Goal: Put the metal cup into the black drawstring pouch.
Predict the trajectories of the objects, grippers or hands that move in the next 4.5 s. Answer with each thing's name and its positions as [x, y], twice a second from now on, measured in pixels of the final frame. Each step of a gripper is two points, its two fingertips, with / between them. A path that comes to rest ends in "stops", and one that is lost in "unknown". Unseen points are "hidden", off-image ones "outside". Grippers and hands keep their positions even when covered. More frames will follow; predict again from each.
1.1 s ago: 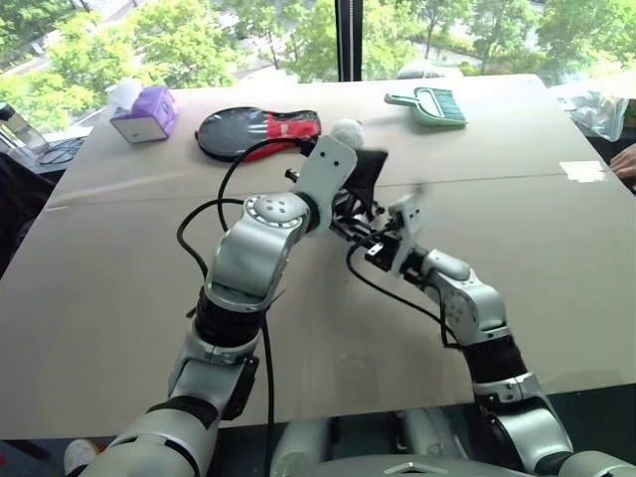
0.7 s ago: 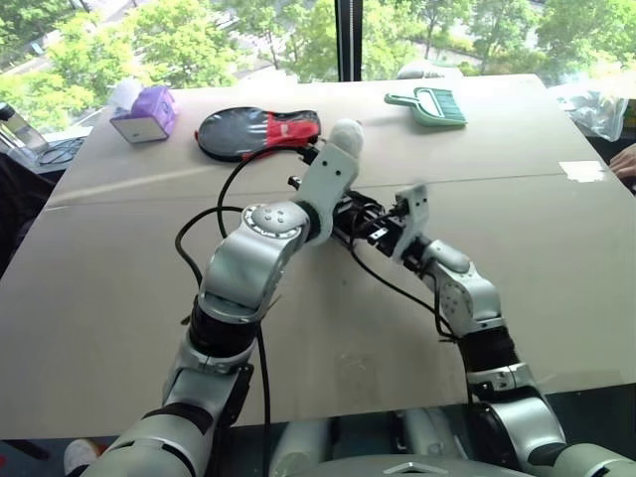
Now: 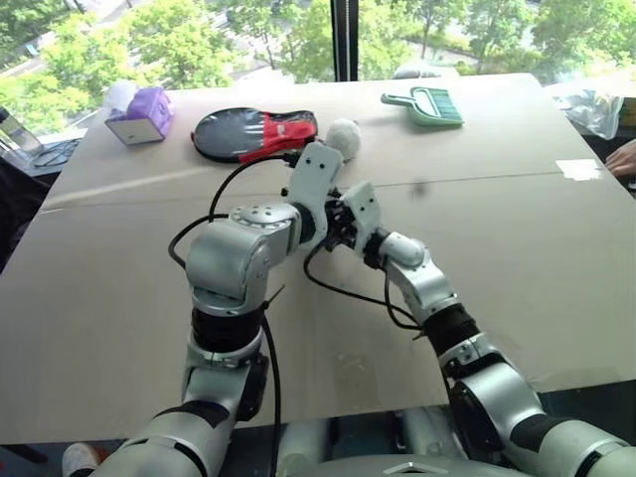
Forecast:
black drawstring pouch: [328, 214] [332, 212] [327, 210] [327, 201] [326, 200] [356, 228] stops
left gripper: [320, 218]/[316, 223] [314, 220]/[313, 225] [317, 191]/[318, 197] [319, 175]/[320, 180] [318, 173]/[319, 178] [350, 206]/[362, 226] [401, 181]/[415, 205] [421, 186]/[426, 198] [392, 229]/[395, 233] [387, 218]/[401, 243]
right gripper: [316, 231]/[325, 219] [369, 241]/[384, 220] [344, 247]/[372, 216] [323, 264]/[350, 232] [355, 245]/[359, 241] [429, 196]/[433, 190] [421, 180]/[425, 173] [418, 185]/[422, 179] [504, 171]/[508, 165] [465, 243]/[480, 238]

